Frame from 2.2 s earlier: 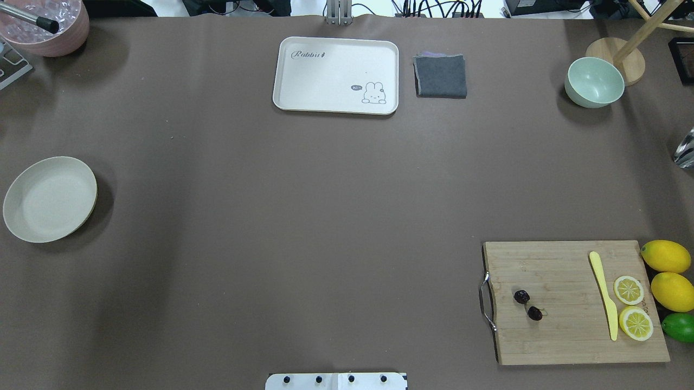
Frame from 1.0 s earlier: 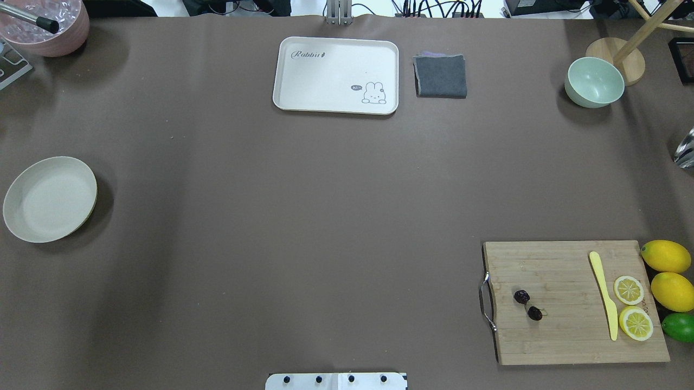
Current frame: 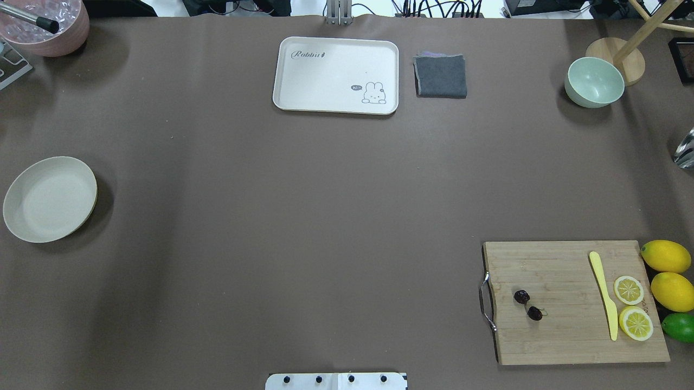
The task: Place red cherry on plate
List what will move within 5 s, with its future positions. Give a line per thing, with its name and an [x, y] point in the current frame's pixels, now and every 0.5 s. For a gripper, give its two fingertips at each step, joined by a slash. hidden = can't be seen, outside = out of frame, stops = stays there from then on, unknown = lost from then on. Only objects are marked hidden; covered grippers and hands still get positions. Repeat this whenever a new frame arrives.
round cream plate: [50, 199] [50, 199] [50, 199] [50, 199] [50, 199] [50, 199] [50, 199] [50, 199] [50, 199] [56, 194] [69, 171]
robot's left gripper: outside outside outside outside outside outside/[1, 144] outside/[22, 167] [0, 175]/[31, 183] [14, 185]/[35, 190] [28, 190]/[32, 192] [31, 164]/[32, 164]

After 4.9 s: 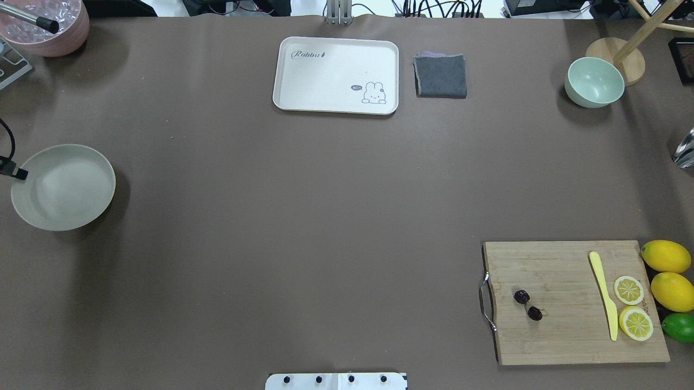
round cream plate: [63, 187] [105, 118] [234, 104] [325, 160] [332, 192] [335, 210] stops
robot's left gripper: [30, 176]/[31, 177] [59, 112]/[61, 112] [190, 115]/[191, 115] [283, 175]/[285, 174] [299, 216]/[301, 216] [294, 220]/[295, 220] [281, 211]/[296, 206] [243, 186]/[280, 179] [223, 161]/[260, 159] [215, 155]/[253, 154] [215, 154]/[252, 153]
robot's right gripper: outside outside outside outside outside outside [622, 139]/[665, 152] [564, 204]/[604, 212] [520, 271]/[558, 267] [510, 304]/[548, 295] [527, 309]/[552, 303]

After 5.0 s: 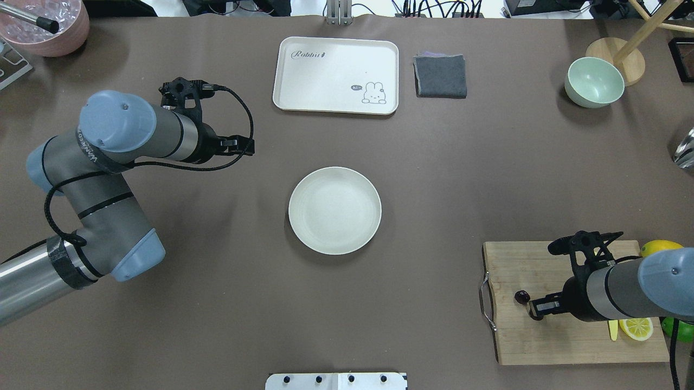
pair of dark red cherries: [528, 305] [529, 300] [476, 259] [424, 219] [374, 191] [342, 205] [333, 222] stops
robot's left gripper: [214, 154]/[252, 153] [212, 155]/[250, 154] [207, 152]/[244, 152] [163, 136]/[200, 141] [90, 119]/[128, 127] [54, 107]/[92, 116] [46, 108]/[84, 117] [21, 120]/[60, 129] outside/[2, 121] outside outside
robot's right gripper: [529, 309]/[551, 304] [542, 309]/[543, 309] [531, 282]/[532, 282] [453, 222]/[454, 222] [376, 187]/[377, 187] [345, 208]/[346, 208] [331, 219]/[344, 218] [362, 173]/[403, 173] [535, 149]/[578, 142] [690, 140]/outside outside

